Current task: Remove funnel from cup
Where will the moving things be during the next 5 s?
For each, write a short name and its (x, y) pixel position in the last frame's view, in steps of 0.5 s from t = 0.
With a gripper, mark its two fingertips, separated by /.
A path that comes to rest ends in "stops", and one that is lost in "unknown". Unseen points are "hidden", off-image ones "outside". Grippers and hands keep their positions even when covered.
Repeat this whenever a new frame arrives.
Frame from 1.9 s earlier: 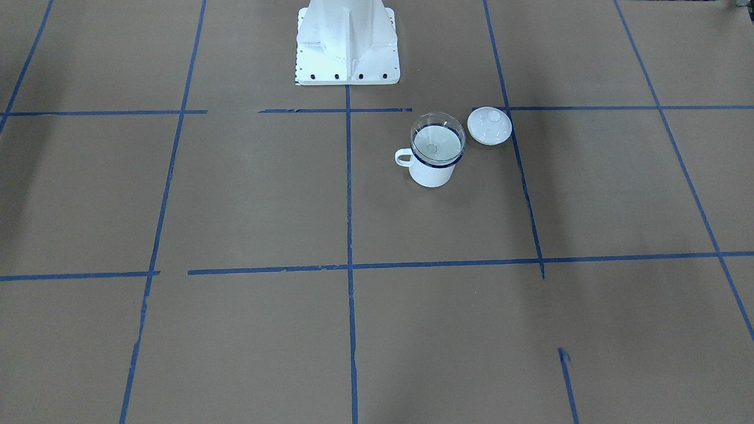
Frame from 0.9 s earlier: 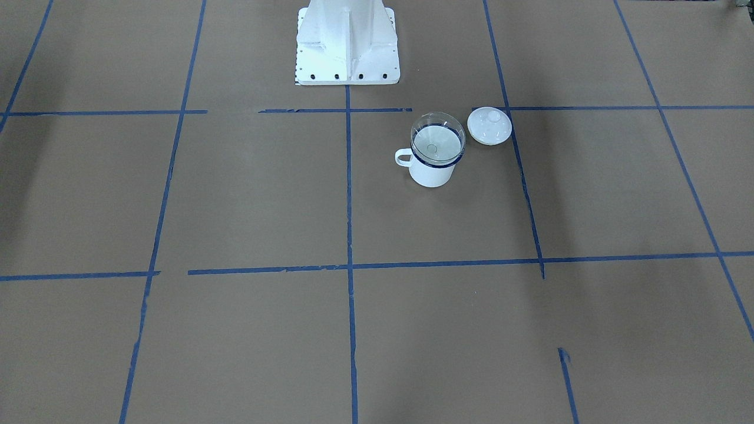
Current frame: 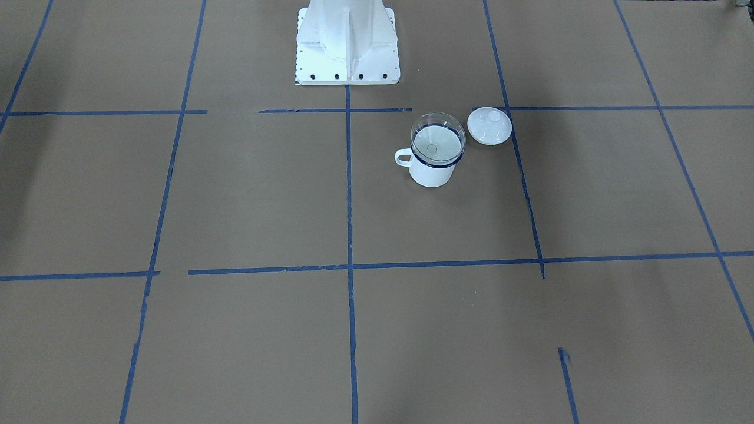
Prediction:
clear funnel: (437, 139) (437, 139) (437, 139) (437, 139) (437, 139) (437, 139) (437, 139) (437, 139) (440, 139) (446, 140) (453, 141)
robot's left gripper: outside (736, 157)/(699, 164) (580, 166)/(545, 183) (482, 146)/(448, 166) (448, 133)/(415, 151) (438, 135)/(407, 151) (431, 141)/(408, 153) (425, 146)/(407, 155) (421, 149)/(410, 154) (419, 143)/(418, 143) (433, 134)/(432, 135)

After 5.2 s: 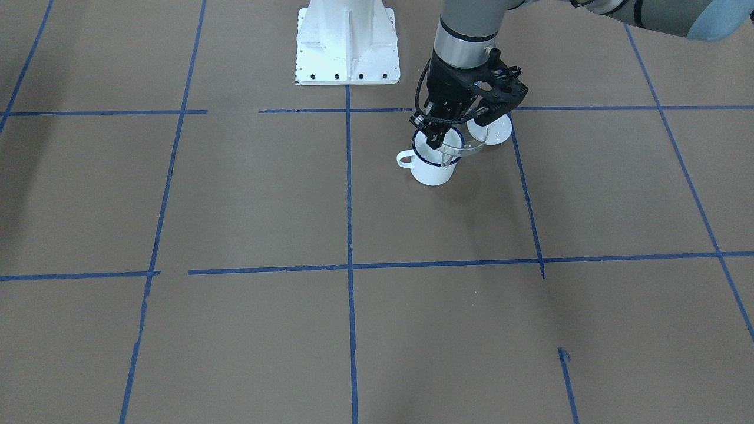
clear funnel: (456, 141) (472, 225) (486, 287) (491, 287) (492, 289) (488, 292) (483, 295) stops
robot's left gripper: (435, 160)/(433, 161) (447, 245)/(446, 246) (491, 293)/(491, 294) (502, 287)/(502, 287) (482, 281)/(482, 281) (484, 287)/(484, 287) (481, 296)/(481, 296) (483, 293)/(478, 299) (492, 250)/(469, 265) (530, 180)/(500, 198) (525, 123)/(502, 144)

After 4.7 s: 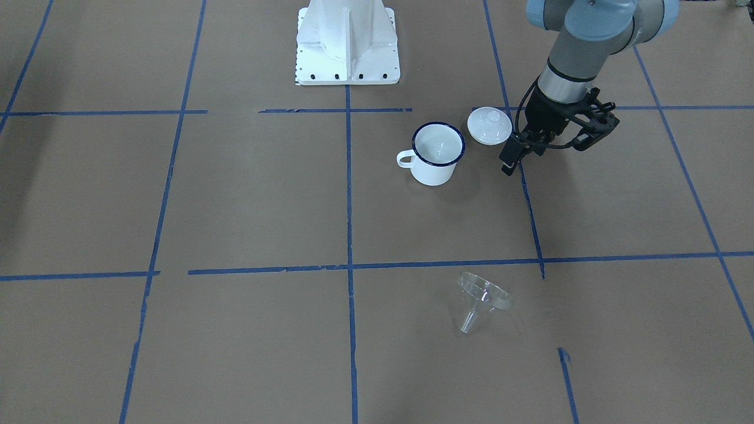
white lid with knob: (489, 125) (489, 125) (489, 125) (489, 125) (489, 125) (485, 126) (475, 128) (464, 131) (455, 133) (447, 137) (441, 140)
robot's left gripper: (535, 157)/(506, 175) (519, 114)/(499, 136) (503, 105)/(488, 128) (498, 107)/(485, 127) (494, 114)/(487, 125) (496, 111)/(491, 120) (495, 103)/(489, 113) (464, 115)/(457, 126) (452, 123)/(444, 134) (445, 124)/(438, 135) (446, 126)/(438, 136)

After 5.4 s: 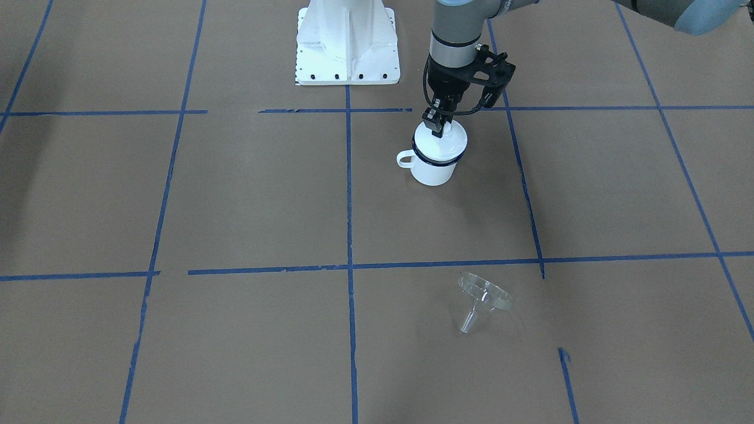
robot's left gripper: (445, 125)/(438, 136) (444, 127)/(436, 138) (444, 127)/(436, 138) (445, 127)/(437, 138) (450, 114)/(430, 140) (467, 111)/(440, 136) (567, 126)/(527, 142) outside/(716, 147) outside outside outside

